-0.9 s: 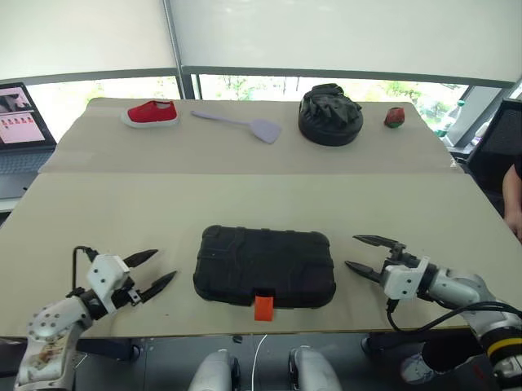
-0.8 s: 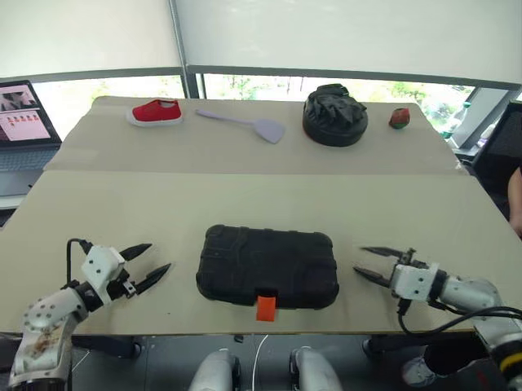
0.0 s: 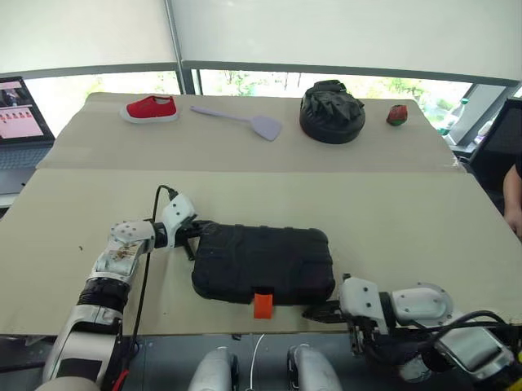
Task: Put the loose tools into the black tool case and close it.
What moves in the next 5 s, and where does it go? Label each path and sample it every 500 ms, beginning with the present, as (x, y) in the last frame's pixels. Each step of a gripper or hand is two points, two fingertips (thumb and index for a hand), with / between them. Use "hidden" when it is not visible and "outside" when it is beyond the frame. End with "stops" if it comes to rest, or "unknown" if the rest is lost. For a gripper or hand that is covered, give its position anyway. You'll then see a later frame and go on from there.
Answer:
black tool case with orange latch: (264, 267) (256, 254) (247, 241) (242, 234) stops
left gripper: (214, 222)/(214, 227) (233, 222)/(233, 226) (251, 222)/(252, 225) (265, 220)/(265, 223) (266, 227)/(266, 230) (264, 228)/(265, 230) (263, 227)/(264, 230) stops
right gripper: (303, 313)/(302, 315) (307, 288)/(306, 291) (311, 263)/(310, 266) (308, 246)/(308, 249) (296, 247)/(295, 250) (294, 248)/(293, 251) (286, 247)/(286, 249) (291, 243)/(290, 245) (279, 238)/(278, 241) (266, 234)/(266, 236) (267, 236)/(267, 238)
person's hand: (514, 231)/(520, 239) (510, 228)/(518, 237) (507, 225)/(516, 235) (506, 226)/(516, 237) (508, 229)/(517, 241) (505, 227)/(515, 238) stops

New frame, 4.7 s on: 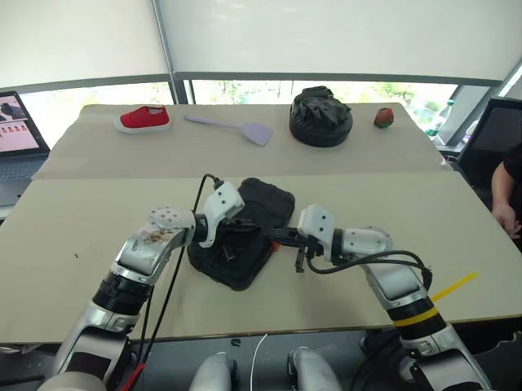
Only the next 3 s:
left gripper: (260, 226)/(261, 229) (259, 226)/(260, 229) (258, 226)/(259, 229) (256, 226)/(257, 229) (225, 224)/(233, 235) (194, 222)/(209, 241) (143, 235)/(170, 257)
right gripper: (264, 233)/(264, 235) (269, 238)/(269, 240) (275, 243)/(274, 245) (281, 244)/(281, 247) (293, 240)/(290, 249) (305, 236)/(300, 251) (326, 223)/(316, 253)

